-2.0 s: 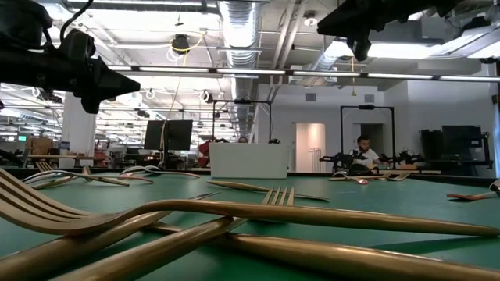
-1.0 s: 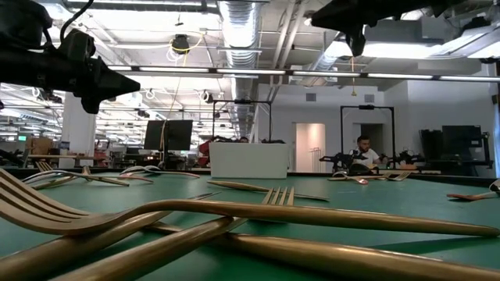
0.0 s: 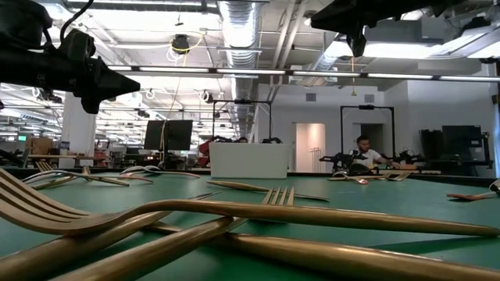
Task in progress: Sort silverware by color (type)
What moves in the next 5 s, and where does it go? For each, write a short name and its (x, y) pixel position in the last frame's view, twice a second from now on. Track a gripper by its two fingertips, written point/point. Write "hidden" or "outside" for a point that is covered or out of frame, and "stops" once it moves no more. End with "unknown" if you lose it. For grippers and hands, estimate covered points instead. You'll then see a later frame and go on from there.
gold fork: (387, 177) (387, 177) (387, 177) (387, 177) (387, 177) (387, 177) (387, 177) (387, 177) (385, 178) (383, 178) (378, 169)
robot's right gripper: (312, 18)/(312, 24) (312, 19)/(312, 25) (312, 26)/(313, 31) (358, 104)/(363, 107) (370, 117)/(380, 121) (394, 162)/(412, 163) (397, 168)/(412, 171) (387, 170)/(398, 172) (375, 182)/(384, 184) (370, 177)/(379, 179) (371, 179)/(373, 180)

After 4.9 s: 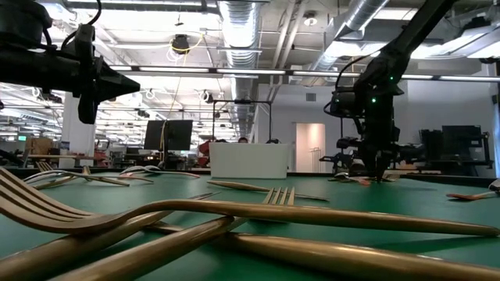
gold fork: (381, 178) (367, 133) (395, 95) (448, 80) hidden hidden hidden hidden hidden hidden hidden
silver spoon with orange handle: (352, 179) (343, 178) (337, 178) stops
robot's left gripper: (139, 87)/(139, 86) (139, 88)/(139, 87) (139, 88)/(139, 87) (139, 87)/(139, 86) (140, 95)/(140, 94) (147, 95)/(148, 94) (153, 79)/(153, 79) (169, 73)/(170, 70) (180, 53)/(181, 44) (177, 62)/(179, 53) (176, 66)/(177, 57)
robot's right gripper: (371, 181)/(376, 183) (355, 142)/(356, 142) (390, 96)/(391, 97) (493, 60)/(493, 61) outside outside outside (498, 100)/outside (483, 130)/outside outside outside

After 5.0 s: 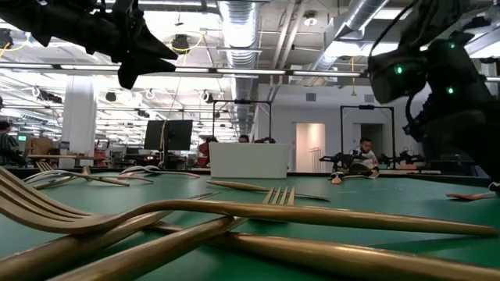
silver spoon with orange handle: (480, 193) (494, 193) (405, 184) (360, 185) (360, 185) (320, 151) (280, 116) (251, 91) (229, 73) (208, 55) (124, 61)
robot's left gripper: (176, 66)/(177, 57) (174, 70)/(175, 61) (174, 71)/(176, 61) (186, 66)/(187, 56) (186, 68)/(187, 57) (184, 72)/(185, 61) (190, 58)/(190, 46) (228, 64)/(229, 45) (250, 63)/(252, 49) (231, 55)/(231, 55) (114, 43)/(114, 43)
robot's right gripper: outside outside (435, 163)/(435, 163) (358, 120)/(359, 120) (366, 173)/(385, 175) (361, 186)/(371, 190) (305, 133)/(305, 133) (257, 54)/(257, 54) (250, 39)/(250, 39) (248, 34)/(250, 39) (265, 68)/(274, 79)

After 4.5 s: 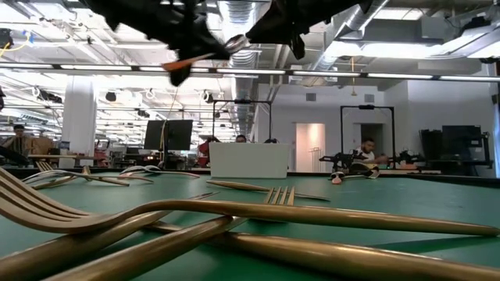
silver spoon with orange handle: (208, 55) (124, 61) (40, 68) hidden hidden hidden hidden hidden hidden hidden hidden
silver spoon with orange handle: (80, 176) (80, 176) (80, 176) (80, 176) (80, 176) (80, 176) (80, 176) (80, 176) (106, 174) (134, 137) (170, 76)
gold fork: (81, 176) (81, 176) (81, 176) (81, 176) (81, 176) (81, 176) (81, 176) (81, 176) (96, 175) (105, 175) (106, 175)
robot's left gripper: (231, 55)/(231, 55) (114, 43)/(114, 43) (10, 69)/(10, 69) outside outside (23, 63)/(37, 45) (26, 69)/(41, 53) (24, 70)/(39, 54) (28, 75)/(42, 61) (60, 76)/(73, 64) (97, 54)/(106, 38)
robot's right gripper: (248, 34)/(250, 39) (265, 68)/(274, 79) (273, 79)/(282, 88) (272, 78)/(281, 87) (245, 68)/(251, 83) (174, 95)/(181, 106) (135, 134)/(141, 140) (117, 162)/(122, 159) (140, 185)/(143, 184) (172, 150)/(172, 150) (176, 85)/(176, 86)

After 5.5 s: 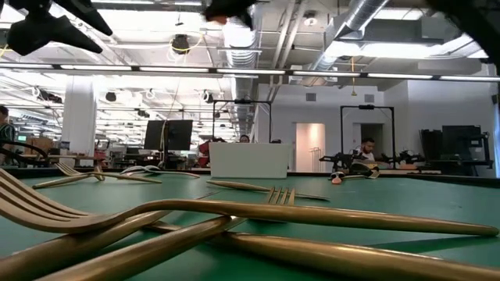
silver spoon with orange handle: (212, 12) (241, 16) (257, 16) (235, 7) (215, 5) (129, 11) (31, 15) hidden hidden hidden hidden
robot's left gripper: (104, 50)/(112, 35) (128, 45)/(137, 33) (167, 27)/(174, 14) outside outside (213, 7)/(213, 7) (5, 20)/(5, 20) outside outside (101, 40)/(109, 17) (121, 47)/(129, 25)
robot's right gripper: (205, 14)/(205, 14) (269, 19)/(270, 19) (257, 17)/(257, 18) outside outside (233, 15)/(234, 25) (248, 65)/(255, 83) (249, 67)/(256, 85) (270, 100)/(279, 116) (312, 148)/(325, 153) (337, 168)/(346, 169)

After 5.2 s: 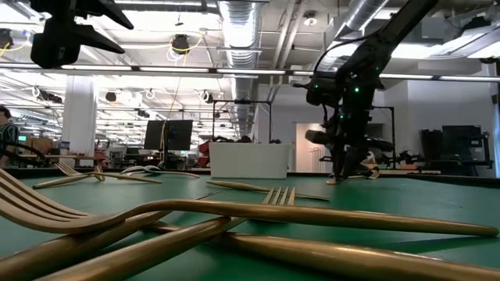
silver spoon with orange handle: (335, 179) (319, 177) (318, 178) (318, 178) (304, 150) (276, 81) (263, 50) (257, 47) (237, 52) hidden hidden
robot's left gripper: (124, 49)/(131, 28) (124, 56)/(131, 36) (141, 75)/(150, 61) (151, 81)/(158, 68) (166, 71)/(173, 58) (219, 44)/(222, 29) (241, 24)/(241, 8) (256, 16)/(256, 9) (231, 20)/(231, 20) (91, 6)/(91, 6) outside
robot's right gripper: (335, 178)/(344, 179) (330, 167)/(339, 169) (320, 172)/(329, 175) (317, 180)/(325, 183) (312, 167)/(313, 168) (267, 74)/(267, 74) (254, 32)/(254, 33) (253, 29)/(253, 30) (256, 41)/(259, 48) (278, 92)/(285, 100) (274, 90)/(281, 99)

